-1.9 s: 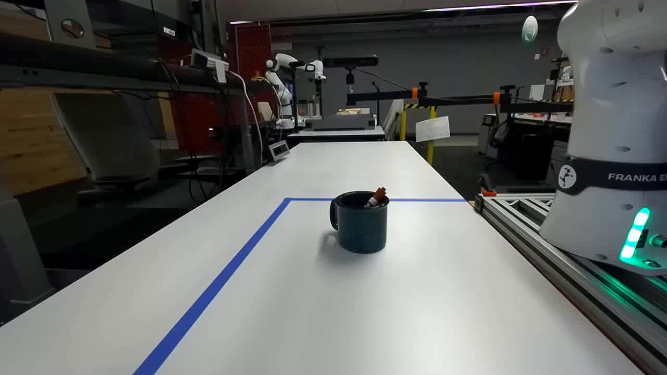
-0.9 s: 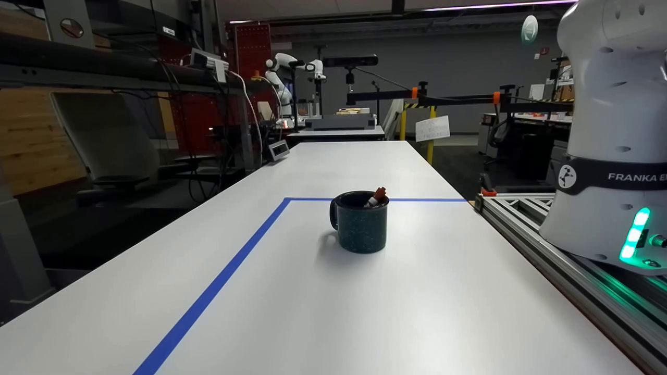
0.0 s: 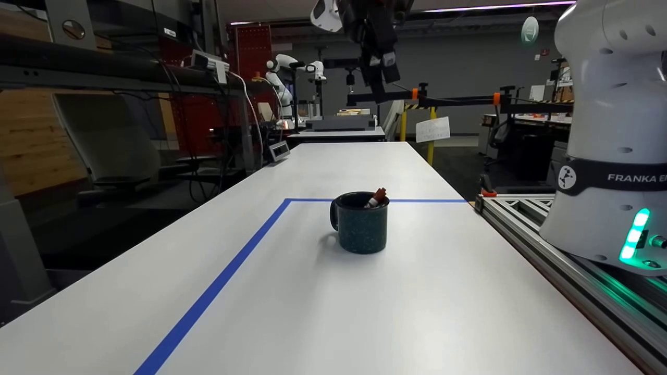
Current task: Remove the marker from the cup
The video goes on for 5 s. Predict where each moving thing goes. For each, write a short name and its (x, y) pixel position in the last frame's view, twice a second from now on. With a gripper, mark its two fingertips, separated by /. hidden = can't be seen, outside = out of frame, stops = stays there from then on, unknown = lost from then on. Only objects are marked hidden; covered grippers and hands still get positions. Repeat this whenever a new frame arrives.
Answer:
gripper: (382, 103)/(394, 85) (374, 126)/(390, 123) (372, 129)/(388, 129) (367, 148)/(382, 153) (364, 159)/(377, 168) (368, 172)/(375, 179) (368, 181)/(373, 186) (364, 189)/(370, 195) (362, 197)/(368, 203) (365, 206)/(371, 211) (368, 206)/(371, 209)

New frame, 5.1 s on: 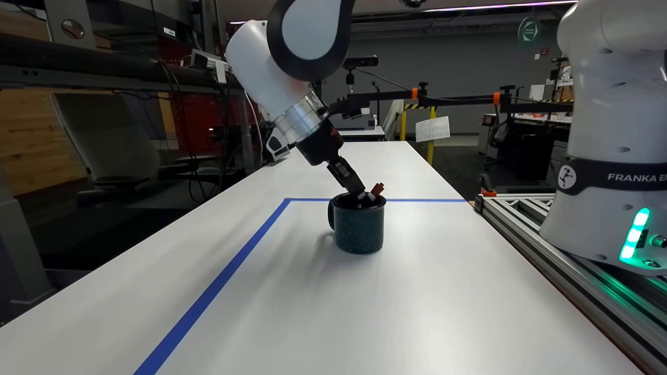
red-capped marker: (361, 207) (378, 172) (411, 160) (425, 174) (418, 196) (411, 213) (411, 223) (413, 239) stops
gripper: (365, 202)/(368, 205) (382, 166)/(384, 169) (418, 155)/(418, 159) (430, 170)/(428, 175) (422, 192)/(423, 197) (414, 210)/(415, 216) (413, 215)/(415, 222) (406, 206)/(414, 229) (392, 183)/(401, 207) (387, 143)/(395, 161) (381, 121)/(384, 137)

